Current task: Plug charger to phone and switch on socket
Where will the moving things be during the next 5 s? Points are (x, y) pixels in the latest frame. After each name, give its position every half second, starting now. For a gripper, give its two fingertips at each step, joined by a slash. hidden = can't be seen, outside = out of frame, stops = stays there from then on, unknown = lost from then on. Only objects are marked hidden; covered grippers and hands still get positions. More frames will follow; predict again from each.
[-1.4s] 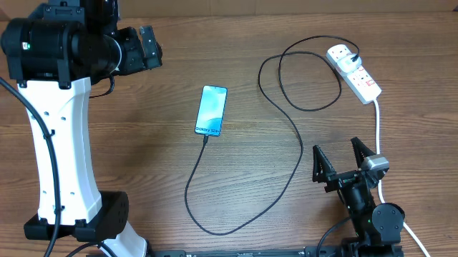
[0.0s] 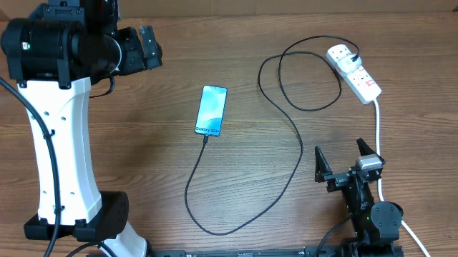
robot's left gripper: (113, 67)/(156, 53) (113, 67)/(156, 53) (113, 67)/(156, 53) (111, 70)/(154, 57) (116, 110)/(157, 98) (113, 130)/(156, 127) (119, 141)/(161, 143) (114, 151)/(155, 150) (115, 150)/(155, 149) (113, 153)/(152, 150) (110, 154)/(149, 149)

